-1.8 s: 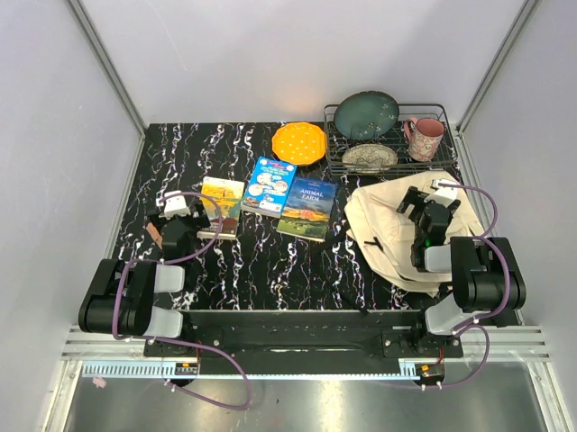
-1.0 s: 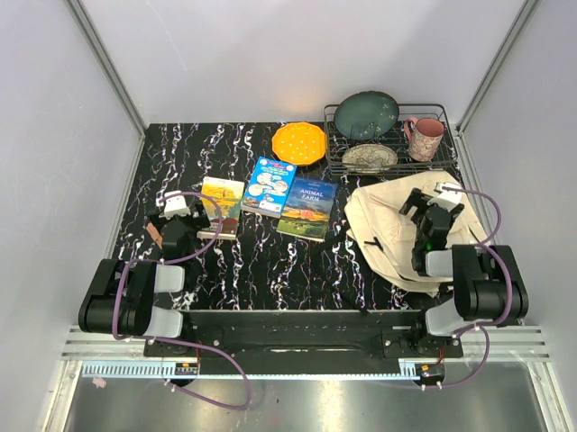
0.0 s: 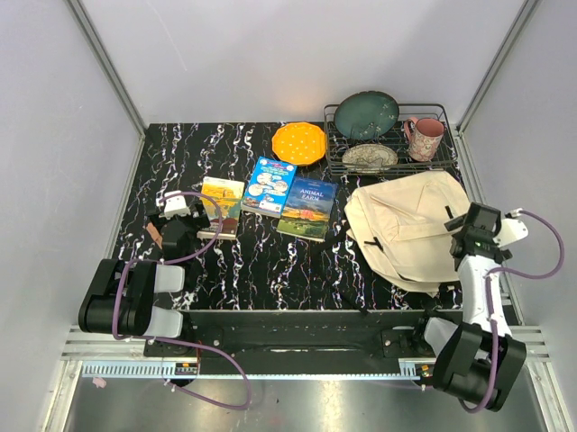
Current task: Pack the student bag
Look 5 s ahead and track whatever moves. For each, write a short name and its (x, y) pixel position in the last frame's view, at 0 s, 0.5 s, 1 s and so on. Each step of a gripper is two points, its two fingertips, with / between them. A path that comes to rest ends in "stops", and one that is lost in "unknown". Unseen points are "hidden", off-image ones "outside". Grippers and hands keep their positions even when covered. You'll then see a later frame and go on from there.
cream backpack: (412, 230) (412, 230) (412, 230) (412, 230) (411, 226) (411, 219) (419, 218) (400, 198) (337, 187) (296, 210) (291, 234)
robot's left gripper: (168, 210)/(197, 204) (168, 210)/(197, 204) (168, 210)/(197, 204) (168, 210)/(197, 204) (160, 201)/(191, 192) (180, 203)/(207, 190) (216, 210)/(238, 201) (227, 210)/(246, 204) (222, 211)/(242, 205) (215, 209)/(237, 203) (234, 233)/(256, 229)
robot's right gripper: (459, 229)/(475, 257) (465, 239)/(477, 269) (458, 251)/(466, 281) (461, 256)/(467, 286) (446, 267)/(448, 275) (451, 246)/(451, 246) (457, 197)/(457, 197) (437, 155)/(437, 155) (345, 145)/(345, 145) (331, 166)/(331, 166) (350, 232)/(368, 244)

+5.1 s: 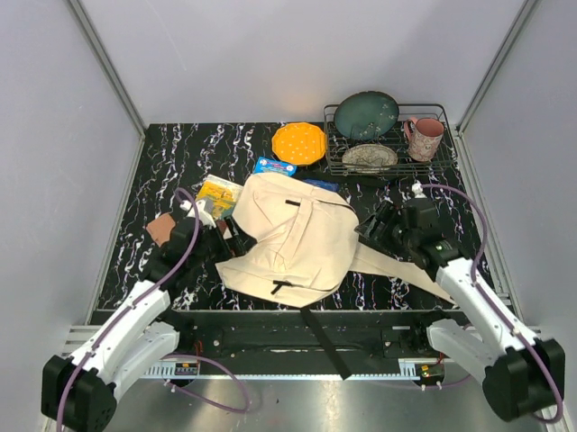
robot's left gripper: (231, 245)/(255, 239) (206, 275)/(232, 259) (214, 274)/(233, 261) (220, 271)/(236, 261) (216, 273)/(239, 260) (219, 270)/(243, 256) (216, 281)/(238, 264) (220, 274)/(240, 259) (231, 264)/(234, 262) (236, 265)/(236, 264) (236, 265)/(236, 265)
robot's right gripper: (357, 229)/(376, 240) (329, 254)/(346, 262) (305, 268)/(318, 273) (283, 272)/(296, 271) (286, 271)/(301, 270) (284, 275)/(300, 274) (275, 269)/(291, 270) (273, 268)/(289, 269) (273, 267)/(288, 269) (280, 270)/(295, 267) (269, 276)/(280, 270)

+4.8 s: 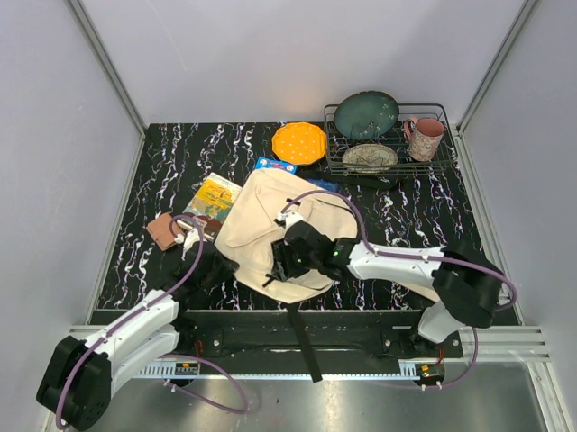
robot's left gripper: (236, 265)/(236, 265) (236, 266)/(236, 265) (236, 266)/(236, 266) (235, 266)/(236, 266) (236, 266)/(236, 266) (236, 266)/(236, 266) (235, 266)/(236, 265) (235, 266)/(235, 266) (227, 262)/(227, 261) (220, 253)/(242, 245) (274, 259)/(297, 275)
robot's right gripper: (274, 272)/(287, 266) (270, 275)/(280, 269) (267, 278)/(277, 272) (270, 275)/(274, 272) (272, 273)/(274, 272) (274, 271)/(275, 271) (296, 274)/(296, 274) (307, 274)/(307, 274) (320, 270)/(320, 270) (320, 267)/(320, 267) (317, 263)/(317, 263)

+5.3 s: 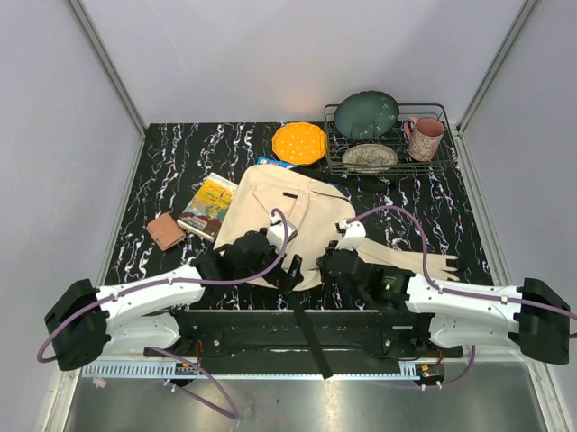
cream backpack: (285, 229) (285, 229) (285, 229) (285, 229) (283, 230) (279, 232) (277, 235) (277, 236) (277, 238) (277, 240) (278, 243)
robot's left gripper: (281, 258)/(303, 278) (301, 269)/(319, 290) (301, 266)/(319, 284) (309, 275)/(309, 275) (299, 269)/(299, 269) (279, 271)/(279, 271) (267, 259)/(291, 271) (301, 253)/(323, 271) (320, 264)/(320, 264) (307, 269)/(307, 269) (290, 271)/(292, 273)
robot's right gripper: (319, 260)/(319, 260) (320, 261)/(320, 261) (320, 260)/(320, 260) (321, 261)/(321, 261) (331, 248)/(331, 248) (347, 234)/(347, 234) (339, 234)/(339, 234) (338, 235)/(338, 235) (342, 235)/(342, 235) (345, 228)/(345, 228) (347, 214)/(347, 214)

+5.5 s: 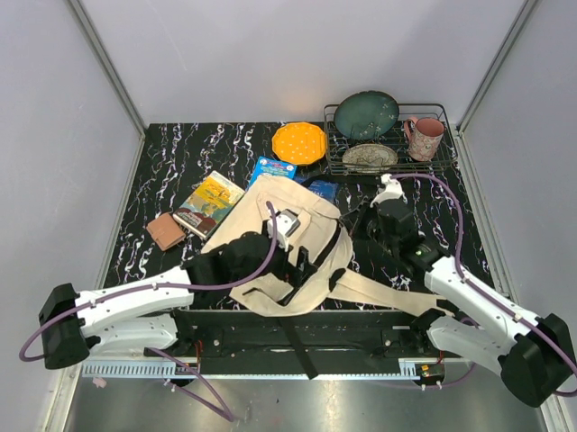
cream backpack: (279, 247) (280, 251) (281, 257) (279, 265) (275, 268) (270, 275) stops
robot's left gripper: (293, 249)/(317, 268) (314, 251)/(336, 271) (326, 266)/(326, 266) (320, 276)/(320, 276) (314, 277)/(314, 277) (305, 286)/(305, 286) (308, 282)/(318, 292) (310, 286)/(320, 297) (312, 280)/(320, 289) (315, 283)/(322, 292) (317, 286)/(317, 286)
robot's right gripper: (341, 218)/(341, 218) (343, 226)/(343, 226) (347, 226)/(347, 226) (342, 223)/(342, 223) (339, 219)/(339, 219) (343, 203)/(357, 205) (337, 238)/(355, 246) (338, 255)/(355, 265) stops

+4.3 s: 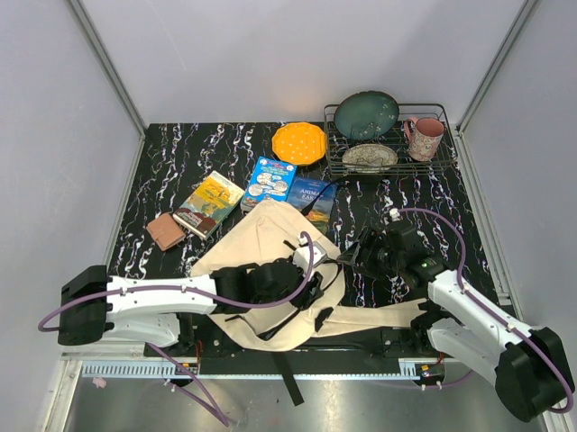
cream backpack: (270, 275) (271, 275) (274, 274) (280, 254) (285, 194) (270, 185) (247, 187) (240, 191) (271, 219) (245, 174) (245, 185)
robot's left gripper: (313, 282)/(323, 292) (318, 288)/(318, 288) (311, 264)/(311, 264) (308, 201)/(308, 201) (311, 134)/(311, 134) (272, 92)/(272, 92) (241, 119)/(241, 119) (239, 124)/(239, 124) (256, 144)/(256, 144) (231, 93)/(231, 93) (238, 98)/(238, 98)
robot's right gripper: (339, 259)/(355, 268) (338, 259)/(354, 268) (339, 260)/(353, 269) (332, 246)/(347, 256) (336, 209)/(336, 209) (320, 165)/(320, 165) (311, 197)/(311, 197) (308, 193)/(322, 198) (328, 211)/(342, 217) (345, 234)/(350, 234) (305, 243)/(309, 243)

